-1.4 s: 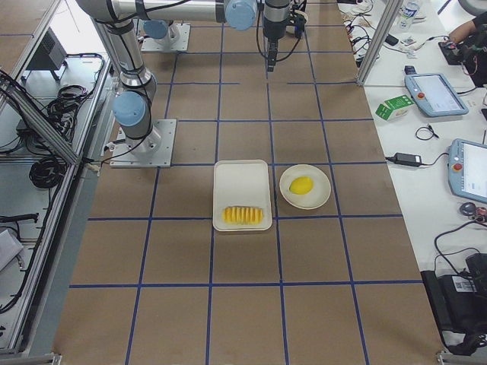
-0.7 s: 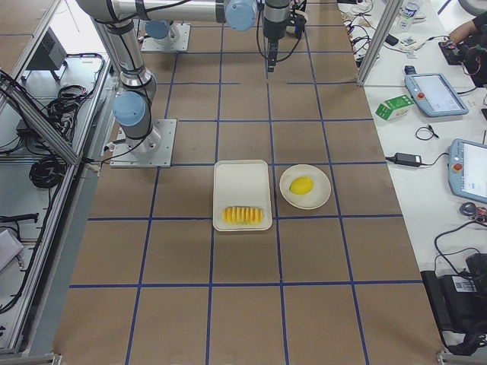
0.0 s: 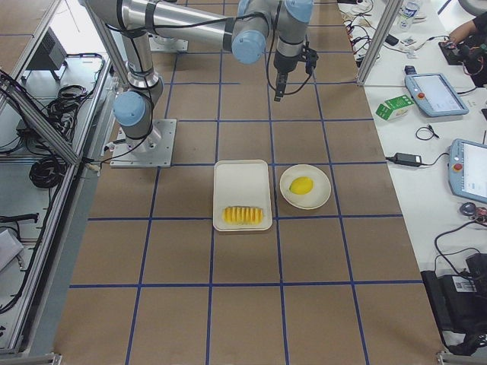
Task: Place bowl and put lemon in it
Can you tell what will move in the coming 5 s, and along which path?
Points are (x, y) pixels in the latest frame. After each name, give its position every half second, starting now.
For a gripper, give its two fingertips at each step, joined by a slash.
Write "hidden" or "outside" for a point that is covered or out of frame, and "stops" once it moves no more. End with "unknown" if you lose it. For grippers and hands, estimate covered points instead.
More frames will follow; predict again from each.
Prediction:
yellow lemon: (301, 185) (301, 185) (301, 185) (301, 185) (301, 185) (301, 184) (302, 184) (302, 183) (300, 160) (298, 133) (294, 106)
small white bowl: hidden hidden hidden (294, 22) (294, 22) (294, 23) (296, 24) (297, 26) hidden hidden (273, 75)
right gripper: (277, 101)/(279, 93) (289, 130)/(290, 120) (301, 159)/(301, 148) (309, 183)/(308, 171) (306, 192)/(305, 178) (305, 197)/(303, 183) (305, 194)/(303, 181) (306, 191)/(304, 180) (304, 167)/(302, 157) (301, 140)/(300, 130) (295, 113)/(296, 103)
left gripper: outside outside outside (292, 19)/(292, 14) (291, 20)/(291, 15) (291, 20)/(291, 16) (293, 21)/(294, 17) (296, 21)/(296, 18) (287, 34)/(287, 31) (277, 49)/(277, 46) (272, 63)/(272, 59)

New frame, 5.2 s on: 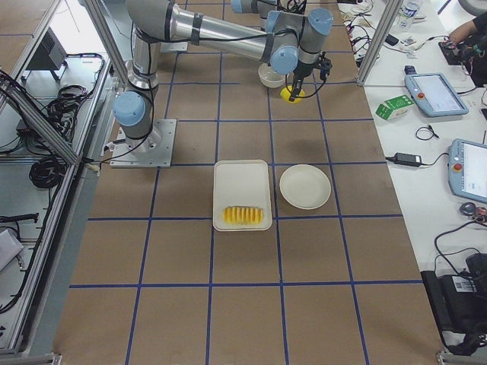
yellow lemon: (292, 94) (288, 82) (284, 69) (281, 65) (277, 69) (275, 73) stops
right gripper: (292, 100)/(294, 91) (288, 88)/(289, 79) (283, 75)/(285, 67) (279, 71)/(281, 63) (276, 74)/(278, 66) (275, 78)/(276, 71) (274, 80)/(275, 71) (273, 81)/(275, 72) (275, 81)/(277, 72) stops

